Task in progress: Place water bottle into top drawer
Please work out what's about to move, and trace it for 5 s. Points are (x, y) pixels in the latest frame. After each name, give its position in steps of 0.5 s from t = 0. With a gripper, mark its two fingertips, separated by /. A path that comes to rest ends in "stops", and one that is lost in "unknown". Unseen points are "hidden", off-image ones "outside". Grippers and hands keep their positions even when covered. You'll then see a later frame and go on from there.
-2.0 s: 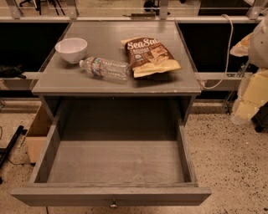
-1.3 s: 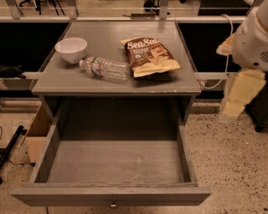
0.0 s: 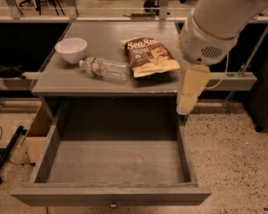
robot gripper: (183, 112)/(175, 47) (162, 89)/(161, 33) (156, 81)/(155, 28) (141, 80)/(143, 29) (131, 78)/(134, 30) (122, 79)/(125, 33) (113, 80)/(116, 35) (110, 78)/(112, 36) (114, 74)/(116, 35) (118, 71)/(120, 34) (107, 82)/(110, 43)

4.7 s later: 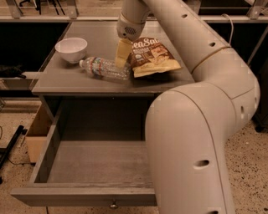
clear plastic water bottle: (106, 69) (104, 70) (103, 71) (101, 76) (100, 77) (100, 77) (101, 77) (112, 81) (125, 91) (134, 102) (135, 111)
robot gripper: (119, 70)/(121, 33) (101, 87)/(104, 48) (95, 93)/(98, 53) (95, 89)/(98, 64) (95, 87)/(98, 69) (95, 86)/(98, 70) (96, 87)/(99, 71) (106, 91)/(108, 74) (118, 101)/(120, 83) (127, 112)/(129, 94) (128, 121)/(129, 102)

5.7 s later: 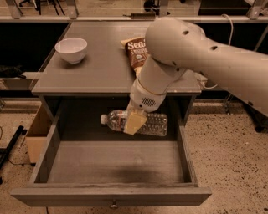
clear plastic water bottle: (136, 122) (132, 127) (128, 132) (126, 139) (125, 148) (122, 148) (114, 147) (116, 148) (117, 154) stops
robot gripper: (128, 133)/(129, 114) (125, 138)/(125, 118) (121, 142)/(122, 123) (120, 148)/(121, 129) (119, 158)/(120, 138) (116, 158)/(117, 138) (108, 156)/(110, 139) (109, 158)/(111, 140) (110, 163)/(112, 145) stops

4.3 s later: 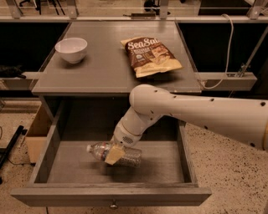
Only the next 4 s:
clear plastic water bottle: (116, 154) (117, 155) (116, 156) (115, 158) (115, 158) (115, 161) (118, 162) (121, 162) (121, 163)
robot gripper: (108, 163)/(111, 146) (110, 164)/(112, 146) (109, 166)/(111, 148) (108, 167)/(110, 149) (108, 167)/(110, 149) (107, 171)/(111, 145) (106, 173)/(112, 143) (107, 174)/(113, 142) (107, 178)/(115, 136)

